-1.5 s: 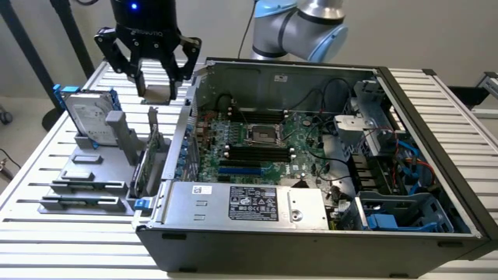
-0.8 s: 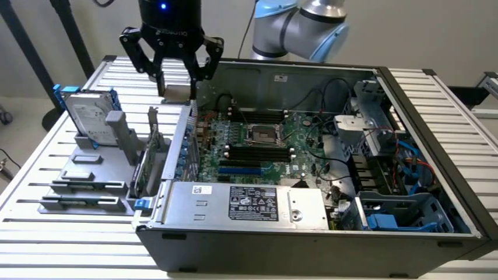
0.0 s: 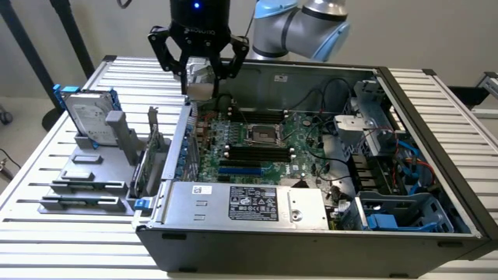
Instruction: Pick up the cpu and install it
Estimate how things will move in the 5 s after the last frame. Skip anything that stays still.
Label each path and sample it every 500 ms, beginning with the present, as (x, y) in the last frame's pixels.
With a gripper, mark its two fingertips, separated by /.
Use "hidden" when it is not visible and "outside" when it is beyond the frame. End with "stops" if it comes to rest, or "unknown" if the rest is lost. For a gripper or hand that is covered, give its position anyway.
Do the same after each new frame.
square silver CPU chip: (200, 92) (211, 90) (222, 88) (233, 86) (242, 86) (253, 87) (261, 89) (267, 92) (272, 96) stops
gripper: (215, 95)/(188, 92) (226, 92)/(200, 90) (237, 90)/(211, 88) (246, 90)/(222, 88) (255, 90)/(231, 88) (264, 90)/(242, 88) (273, 91)/(251, 89) (278, 95)/(257, 93) (282, 99)/(260, 96) stops

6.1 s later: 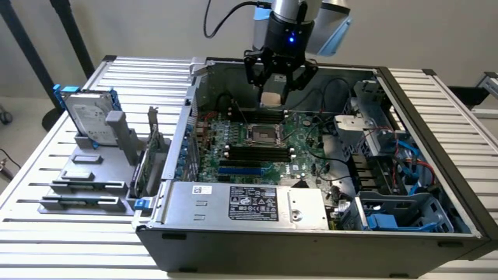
square silver CPU chip: (271, 99) (271, 99) (270, 99) (268, 100) (267, 101) (266, 103) (266, 105) (266, 107) (265, 109) stops
gripper: (281, 102)/(260, 100) (280, 103)/(260, 100) (279, 103)/(259, 100) (277, 103)/(256, 100) (277, 105)/(256, 101) (276, 107)/(256, 102) (276, 110)/(256, 103) (276, 112)/(257, 105) (275, 114)/(258, 106) (275, 116)/(258, 107) (275, 118)/(259, 108)

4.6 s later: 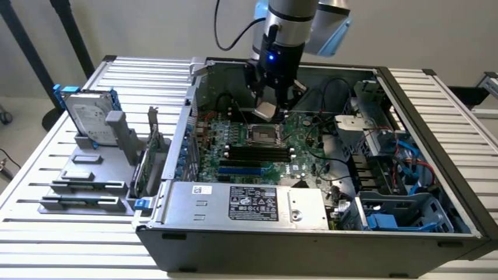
square silver CPU chip: (265, 111) (265, 113) (265, 114) (265, 115) (265, 117) (265, 118) (265, 119) (266, 121) (267, 122) stops
gripper: (275, 116)/(258, 107) (275, 118)/(259, 108) (274, 120)/(260, 109) (274, 122)/(261, 110) (274, 124)/(262, 111) (273, 125)/(263, 112) (273, 127)/(264, 113) (272, 128)/(265, 114) (271, 130)/(266, 116) stops

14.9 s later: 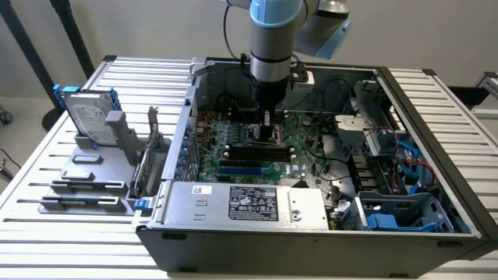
gripper: (264, 141)/(264, 127) (264, 141)/(264, 127) (264, 141)/(264, 128) (264, 142)/(264, 128) (264, 142)/(264, 128) (264, 142)/(264, 128) (264, 143)/(264, 127) (265, 141)/(264, 125) (264, 139)/(264, 122) (261, 138)/(260, 122) (255, 136)/(255, 122)

